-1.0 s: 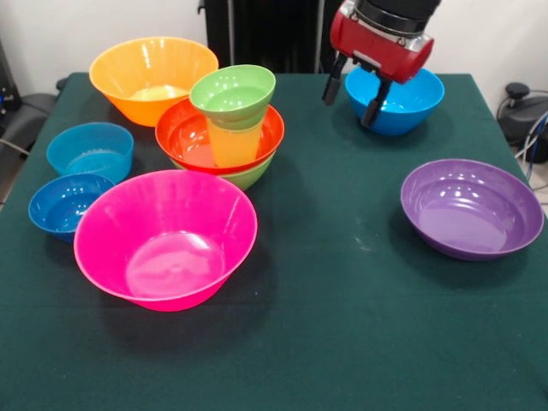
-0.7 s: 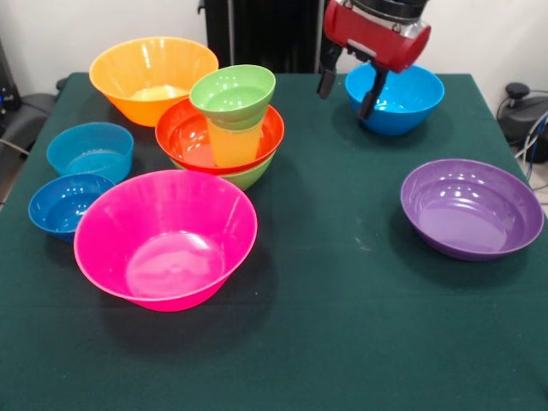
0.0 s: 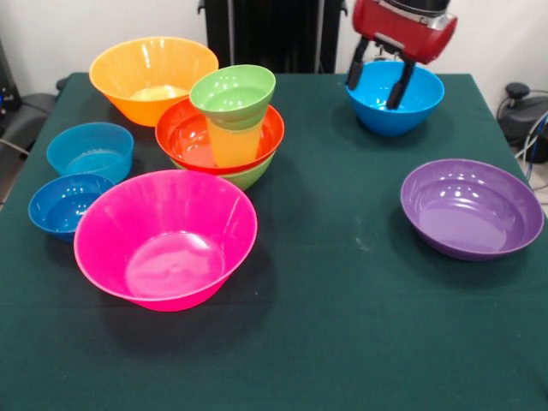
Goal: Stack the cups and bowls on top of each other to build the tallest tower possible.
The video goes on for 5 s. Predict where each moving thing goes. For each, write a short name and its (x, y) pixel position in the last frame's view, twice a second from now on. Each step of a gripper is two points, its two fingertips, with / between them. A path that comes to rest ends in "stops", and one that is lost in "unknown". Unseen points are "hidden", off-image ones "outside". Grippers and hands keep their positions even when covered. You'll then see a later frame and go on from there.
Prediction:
light blue bowl: (395, 97) (395, 97) (395, 97) (395, 97) (395, 97) (395, 97) (395, 97) (395, 97) (395, 97) (395, 97) (384, 97)
gripper: (395, 104)/(365, 89) (434, 106)/(406, 92) (444, 127)/(418, 114) (413, 132)/(389, 117) (401, 122)/(379, 107) (418, 121)/(395, 106) (443, 117)/(420, 103) (437, 120)/(414, 105) (429, 121)/(408, 106) (431, 121)/(409, 106) (420, 113)/(420, 113)

